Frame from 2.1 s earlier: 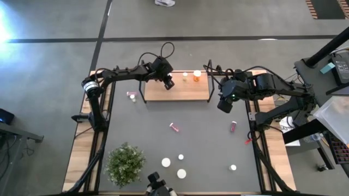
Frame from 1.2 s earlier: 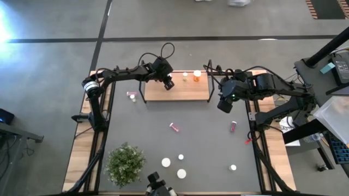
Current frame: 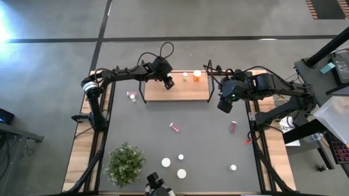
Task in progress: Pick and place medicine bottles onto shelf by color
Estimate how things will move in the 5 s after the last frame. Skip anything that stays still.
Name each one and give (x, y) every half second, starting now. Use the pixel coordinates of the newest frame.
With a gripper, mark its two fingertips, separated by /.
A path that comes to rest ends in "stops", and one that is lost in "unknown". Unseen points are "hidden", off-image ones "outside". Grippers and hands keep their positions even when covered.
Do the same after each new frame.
robot's left gripper: (168, 72)/(171, 77) (169, 68)/(172, 73) (166, 68)/(169, 73) (160, 82)/(163, 87) (169, 109)/(173, 111) (175, 125)/(181, 124) (176, 129)/(182, 126) (174, 129)/(179, 126) (173, 128)/(178, 124) (171, 129)/(176, 125) (170, 127)/(175, 124)

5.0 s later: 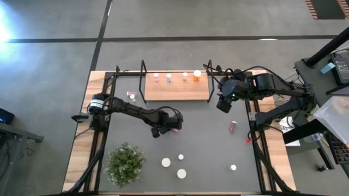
pink medicine bottle with white cap: (173, 128) (173, 127) (174, 124) (174, 124) (174, 126) (174, 127) (174, 127) (175, 127) (176, 124) (178, 119) (177, 108)
robot's left gripper: (170, 127)/(175, 124) (171, 124)/(174, 123) (173, 117)/(176, 118) (174, 121)/(177, 122) (173, 127)/(177, 128) (172, 129)/(176, 130) (172, 128)/(176, 129) (174, 127)/(178, 127) (174, 127)/(177, 127) (178, 116)/(181, 116) (180, 94)/(182, 95)

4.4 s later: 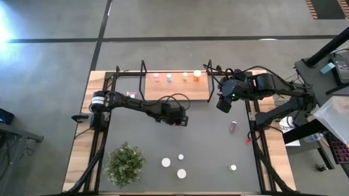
pink medicine bottle with white cap: (178, 121) (177, 110) (177, 100) (176, 93) stops
robot's left gripper: (177, 121)/(180, 121) (180, 96)/(182, 97) (178, 88)/(180, 90) (176, 90)/(178, 92) (176, 90)/(178, 91) (174, 89)/(176, 91) (173, 89)/(176, 91) (172, 85)/(177, 88) (175, 84)/(179, 88) (174, 87)/(179, 90) (174, 88)/(179, 90)

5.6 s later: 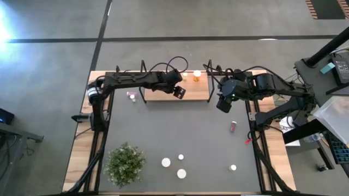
robot's left gripper: (172, 87)/(178, 90) (173, 86)/(178, 89) (174, 87)/(177, 88) (166, 86)/(169, 87) (161, 85)/(164, 87) (162, 84)/(163, 87) (160, 83)/(160, 86) (159, 83)/(159, 86) stops

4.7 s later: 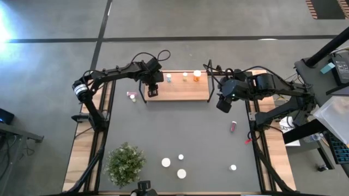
robot's left gripper: (157, 83)/(157, 86) (157, 82)/(157, 86) (157, 81)/(157, 86) (157, 75)/(158, 81) (160, 78)/(162, 83) (162, 85)/(165, 91) (158, 97)/(162, 101) (155, 109)/(160, 111) (166, 122)/(172, 124) (178, 132)/(181, 137) (182, 142)/(183, 148)

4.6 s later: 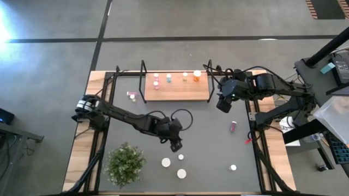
small bottle with white cap: (181, 157) (181, 157) (181, 157) (180, 157) (180, 157) (180, 157) (181, 141) (182, 111) (177, 93) hidden hidden
robot's left gripper: (179, 134)/(182, 139) (182, 143)/(184, 150) (185, 148)/(185, 158) (184, 151)/(183, 160) (182, 152)/(181, 160) (182, 155)/(182, 158) (184, 142)/(184, 145) (182, 105)/(184, 108) (177, 91)/(179, 93) (171, 87)/(174, 89) (167, 84)/(170, 86)

